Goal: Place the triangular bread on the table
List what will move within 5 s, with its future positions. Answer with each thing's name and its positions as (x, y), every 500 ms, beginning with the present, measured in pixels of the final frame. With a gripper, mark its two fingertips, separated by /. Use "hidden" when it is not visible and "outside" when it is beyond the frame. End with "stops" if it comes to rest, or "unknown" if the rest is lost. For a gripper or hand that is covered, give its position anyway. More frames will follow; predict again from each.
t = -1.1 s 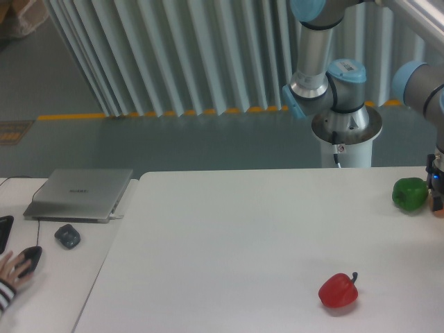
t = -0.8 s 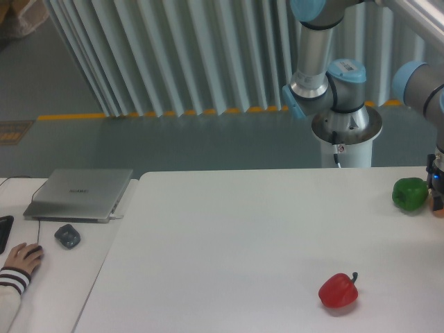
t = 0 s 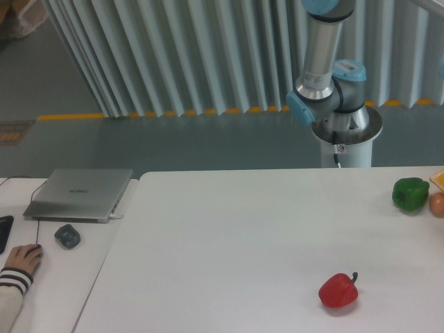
triangular bread: hidden hidden hidden hidden hidden hidden hidden hidden hidden (400, 268) (395, 285)
gripper: outside outside outside outside outside outside outside outside (415, 249)/(415, 249) (428, 259)/(396, 240) (440, 256)/(402, 235)

